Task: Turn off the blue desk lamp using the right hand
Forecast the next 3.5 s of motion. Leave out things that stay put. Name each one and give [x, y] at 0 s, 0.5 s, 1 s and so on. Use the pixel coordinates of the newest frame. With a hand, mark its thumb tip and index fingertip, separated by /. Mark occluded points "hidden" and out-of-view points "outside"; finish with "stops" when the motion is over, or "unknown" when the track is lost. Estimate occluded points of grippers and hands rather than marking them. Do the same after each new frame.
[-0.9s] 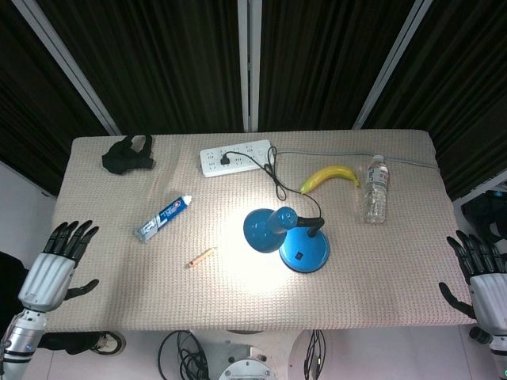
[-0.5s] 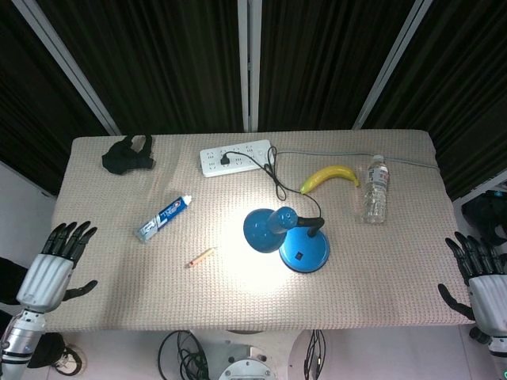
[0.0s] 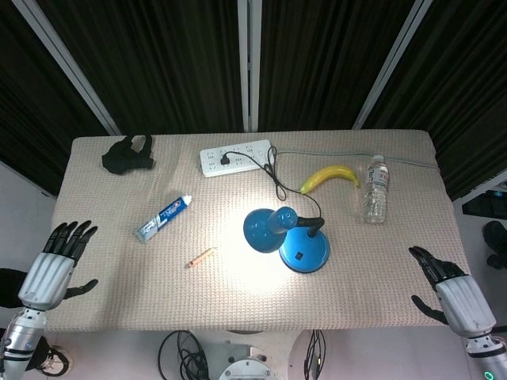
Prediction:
left hand: [97, 280]/[97, 228] [95, 283]/[94, 230] [94, 281]/[93, 228] [93, 280]/[91, 227] [92, 280]/[89, 226] stops
right hand: [414, 297]/[410, 249] [364, 306]/[346, 265] [335, 292]/[316, 260] [321, 285]/[300, 256] [318, 282]/[298, 254] [318, 281]/[298, 253] [322, 276]/[304, 248] [384, 277]/[378, 241]

